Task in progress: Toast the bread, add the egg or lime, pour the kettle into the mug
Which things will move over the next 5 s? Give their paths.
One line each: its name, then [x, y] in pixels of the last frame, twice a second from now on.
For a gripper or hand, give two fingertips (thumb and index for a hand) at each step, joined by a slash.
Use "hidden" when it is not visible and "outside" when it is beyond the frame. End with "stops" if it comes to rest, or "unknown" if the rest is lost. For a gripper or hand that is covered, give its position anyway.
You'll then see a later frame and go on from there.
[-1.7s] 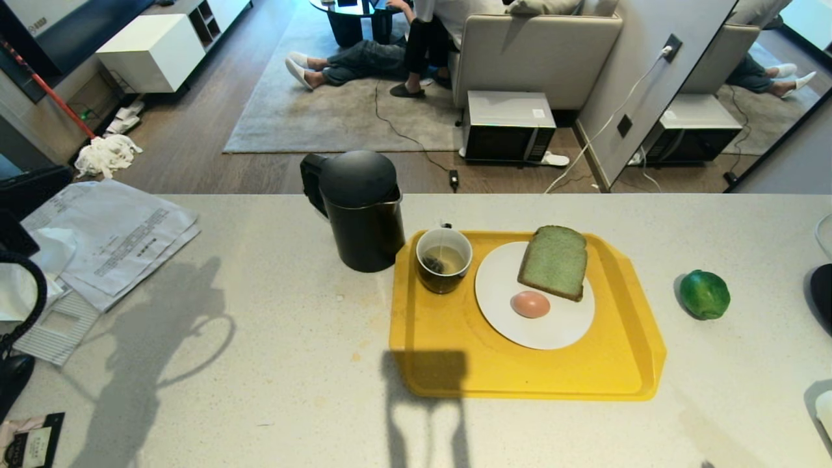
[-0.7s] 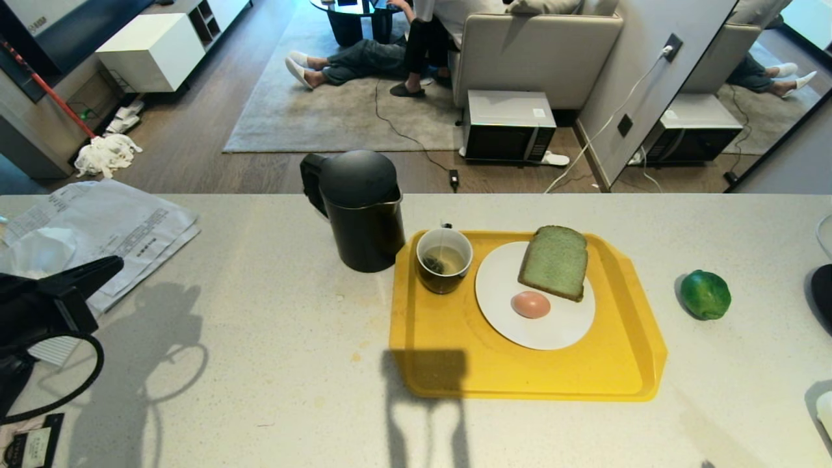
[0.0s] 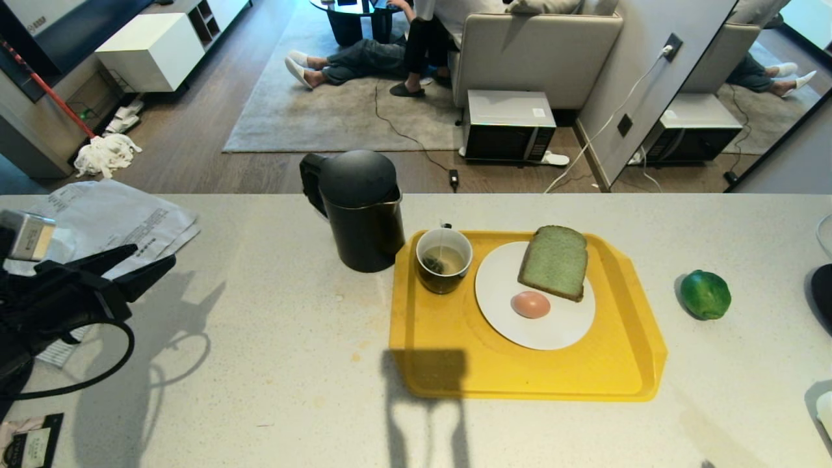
robot's left gripper: [137, 256]/[173, 265] [154, 237]/[196, 253] [186, 222]/[226, 243] [216, 215]/[254, 238] [235, 205]/[271, 229] [246, 194]/[280, 218] [257, 190]/[291, 215] [268, 178]/[302, 204] [282, 174]/[316, 199] [286, 170]/[319, 192] [294, 161]/[328, 182]

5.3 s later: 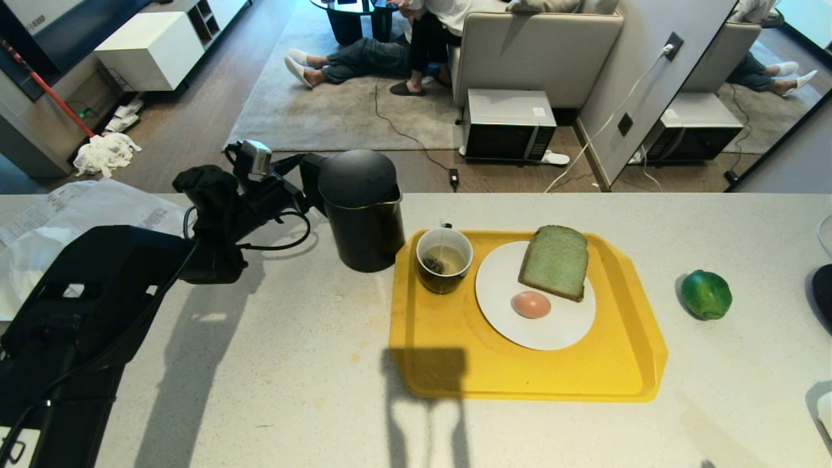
black electric kettle: [359, 211] [359, 211] [359, 211] [345, 200] [330, 162] [307, 120] [279, 84] [251, 48] [254, 61] [288, 79] [341, 99]
robot's left gripper: [302, 159]/[335, 180] [308, 157]/[341, 176] [315, 161]/[334, 172] [315, 155]/[324, 160] [295, 114]/[305, 119] [273, 58]/[284, 61] outside outside outside [238, 21]/[253, 26] [284, 48]/[299, 55]

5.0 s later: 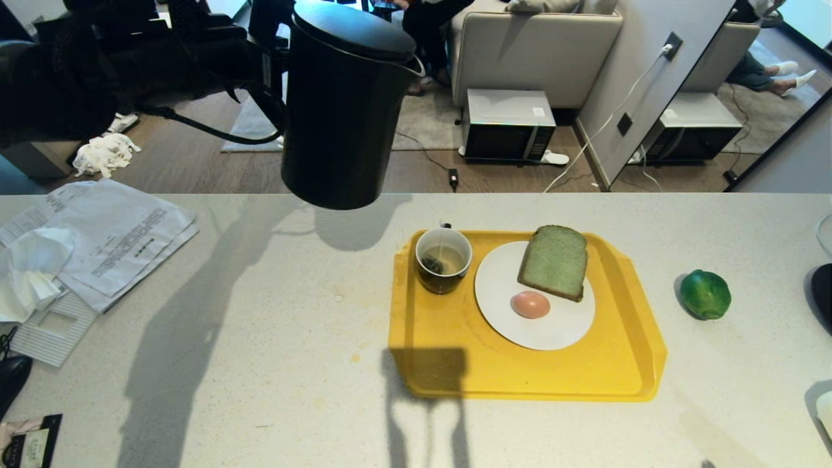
black electric kettle: [341, 99] [358, 122] [370, 153] [356, 163] [350, 182] [355, 190] [355, 209] [352, 211] [358, 209] [357, 204] [366, 207]
robot's left gripper: [284, 48]/[299, 55] [299, 59]/[314, 70] [321, 87]/[335, 99] [310, 97]/[323, 111] [314, 110]/[325, 125] [320, 123]/[331, 138] [320, 141]/[329, 156] [321, 141]/[329, 157] [329, 135]/[336, 152] [329, 128]/[337, 145] [340, 132]/[347, 149]

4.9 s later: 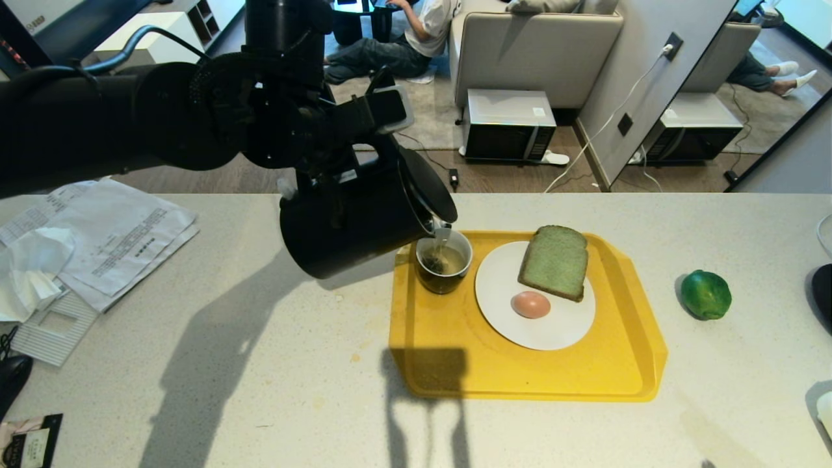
black electric kettle: [365, 207] [367, 209] [369, 208] [378, 204] [385, 198] [390, 190] [398, 194] [369, 190] [343, 180] [317, 169] [315, 162]
robot's left gripper: [338, 131]/[345, 148] [342, 134]/[348, 151] [344, 133]/[351, 150] [348, 132]/[354, 149] [349, 121]/[359, 137] [347, 119]/[357, 135] [346, 128]/[359, 142] [311, 123]/[326, 137] [267, 116]/[283, 130] [235, 108]/[255, 119] [227, 107]/[248, 115]

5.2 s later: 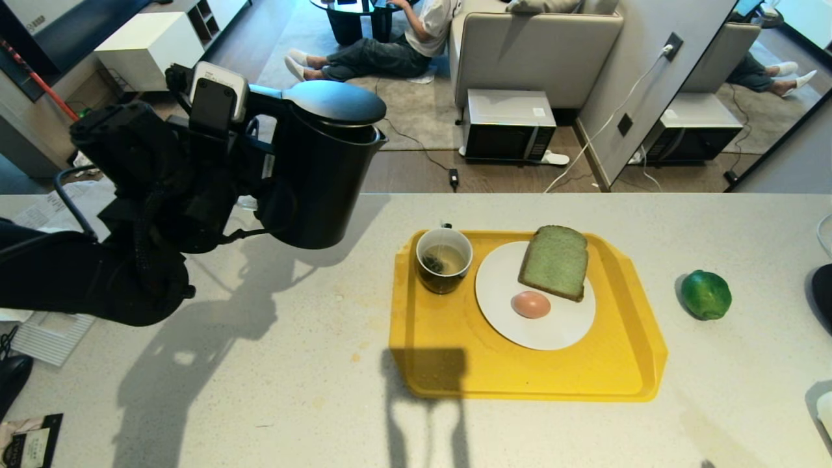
black electric kettle: [316, 160] [329, 169] [333, 195] [336, 200] [336, 213] [334, 221] [332, 227] [330, 232] [329, 236] stops
hand on the left: outside outside outside outside outside outside [80, 152]/[69, 161] [163, 113]/[158, 124] [278, 118]/[270, 139] [356, 189]/[332, 227] [338, 174]/[324, 214]
hand on the right: outside outside outside outside [3, 144]/[9, 135] [72, 126]/[80, 120] [157, 104]/[167, 106] [227, 89]/[236, 101] [250, 94]/[257, 97] [290, 96]/[296, 89] [304, 100]/[312, 92]
robot's left gripper: [234, 115]/[254, 122] [250, 136]/[269, 139] [264, 162]/[280, 164] [267, 171]/[282, 173] [268, 197]/[282, 200] [268, 210]/[283, 212] [267, 223]/[282, 226] [262, 232]/[278, 236] [258, 232]/[283, 237] [257, 231]/[274, 235] [245, 233]/[281, 242]

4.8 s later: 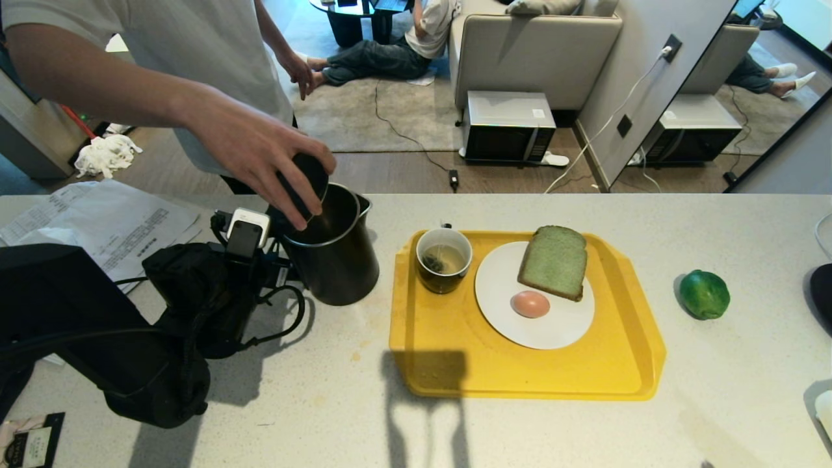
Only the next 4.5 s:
hand on the left: [331, 170]/[320, 213] [348, 179]/[330, 215] [353, 177]/[353, 208] [345, 169]/[358, 197] [335, 164]/[350, 197] [317, 169]/[335, 208] [282, 190]/[295, 228] [270, 196]/[279, 232] [303, 173]/[315, 202] [314, 158]/[319, 186]
hand on the right: [303, 99]/[311, 91] [306, 101]/[313, 94] [305, 102]/[312, 94] [310, 101]/[317, 94] [308, 101]/[316, 95] [303, 103]/[311, 97] [314, 105]/[322, 98] [319, 107]/[328, 99] [313, 107]/[322, 101] [309, 107]/[317, 100]
robot's left gripper: [252, 234]/[275, 240] [238, 230]/[286, 242] [227, 242]/[288, 259] [187, 242]/[266, 264] [141, 208]/[205, 220] [149, 181]/[151, 182] [119, 233]/[121, 234] [27, 350]/[29, 351] [28, 461]/[31, 461] outside

